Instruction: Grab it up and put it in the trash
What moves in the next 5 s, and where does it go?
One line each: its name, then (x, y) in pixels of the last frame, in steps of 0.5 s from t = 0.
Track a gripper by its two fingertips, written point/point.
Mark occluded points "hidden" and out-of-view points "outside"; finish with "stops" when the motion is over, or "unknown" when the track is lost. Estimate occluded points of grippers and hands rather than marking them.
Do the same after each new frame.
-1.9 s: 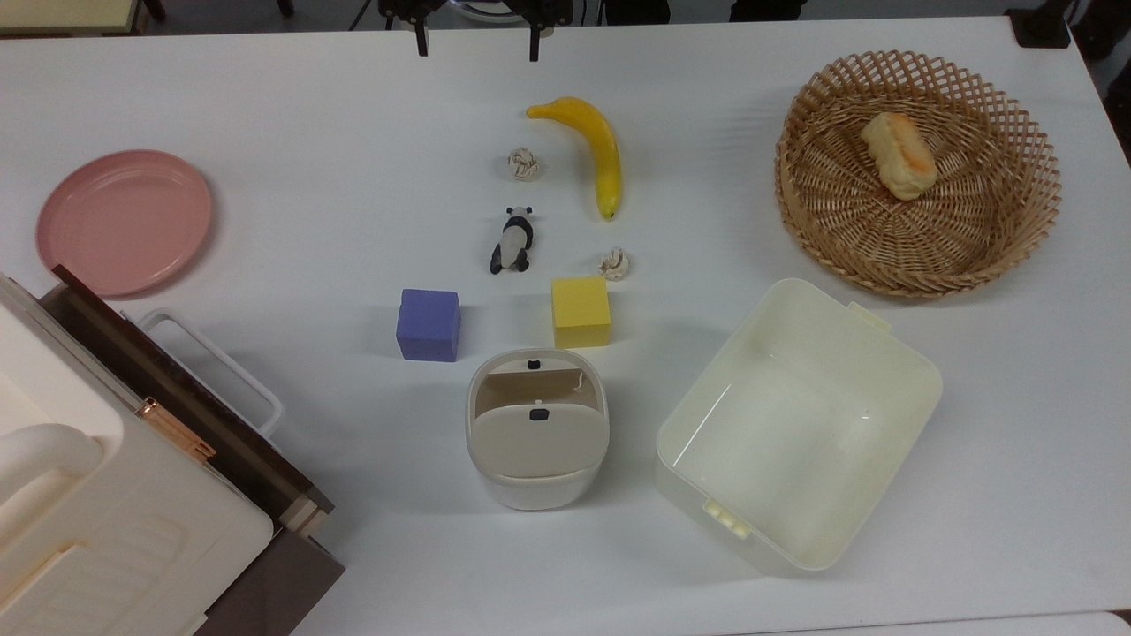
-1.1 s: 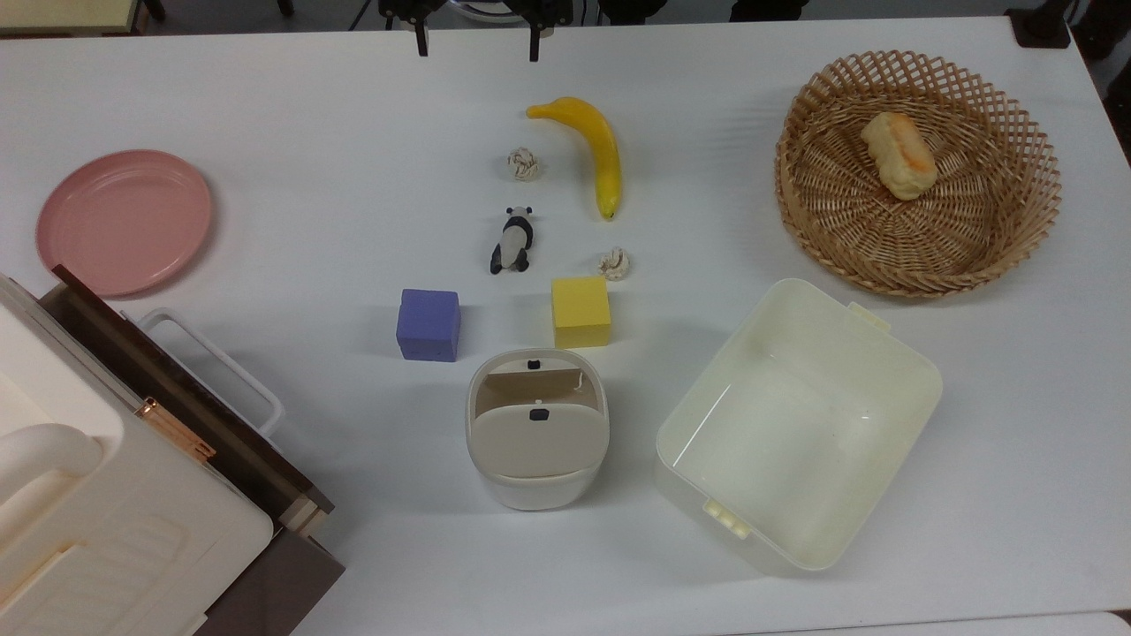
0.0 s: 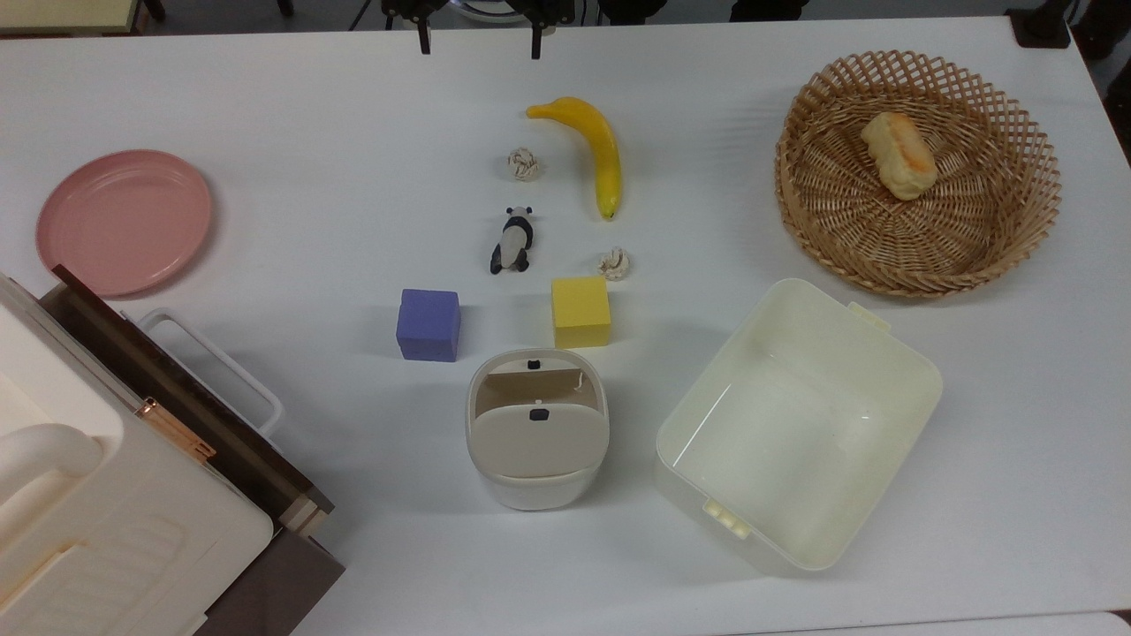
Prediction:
gripper: (431, 53)/(530, 58) (431, 53)/(530, 58) (431, 53)/(530, 57) (432, 53)/(530, 57) (466, 54)/(563, 53) (526, 49)/(623, 48) (569, 63)/(663, 60) (576, 155)/(662, 151) (575, 211)/(655, 207) (576, 257)/(651, 253) (591, 271)/(662, 265)

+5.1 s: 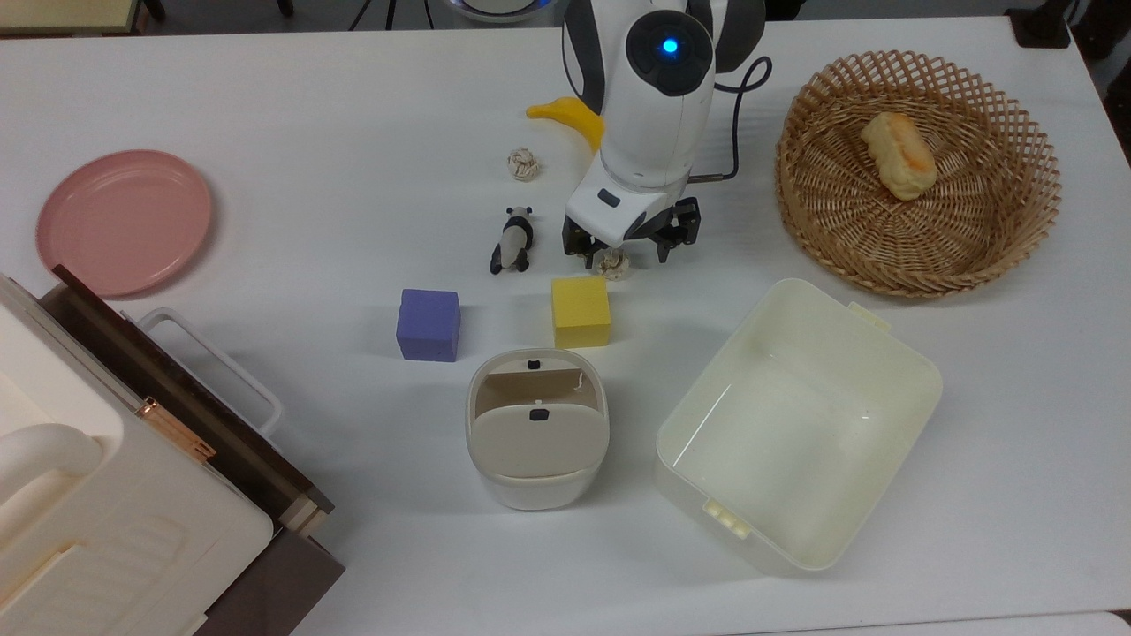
crumpled paper ball: (613, 263) (620, 265) (616, 251) (602, 221) (583, 212) (562, 267) (548, 340) (535, 380) hidden hidden hidden
gripper: (592, 272)/(662, 265) (613, 276)/(639, 274) (619, 276)/(634, 275) (612, 249)/(625, 248) (583, 207)/(598, 206) (560, 259)/(576, 259) (546, 347)/(562, 347) (534, 383)/(553, 382) (506, 376)/(581, 376) (504, 375)/(581, 375) (478, 266)/(560, 271)

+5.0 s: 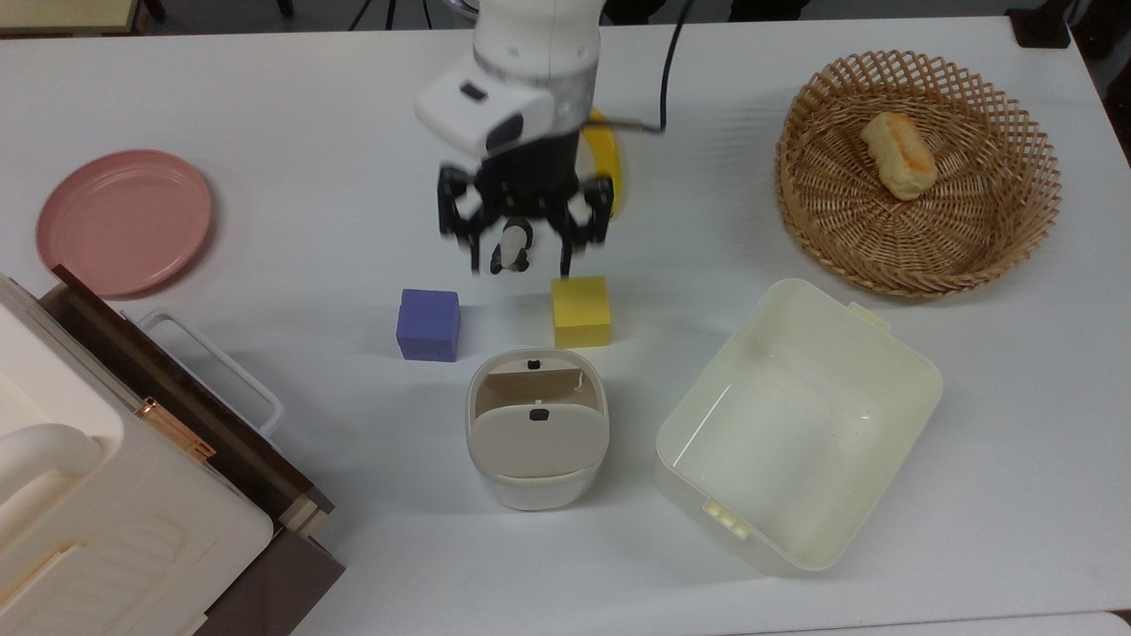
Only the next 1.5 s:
gripper: (481, 279)/(563, 284) (448, 91)/(544, 104) (452, 42)/(548, 54) (441, 40)/(537, 51)

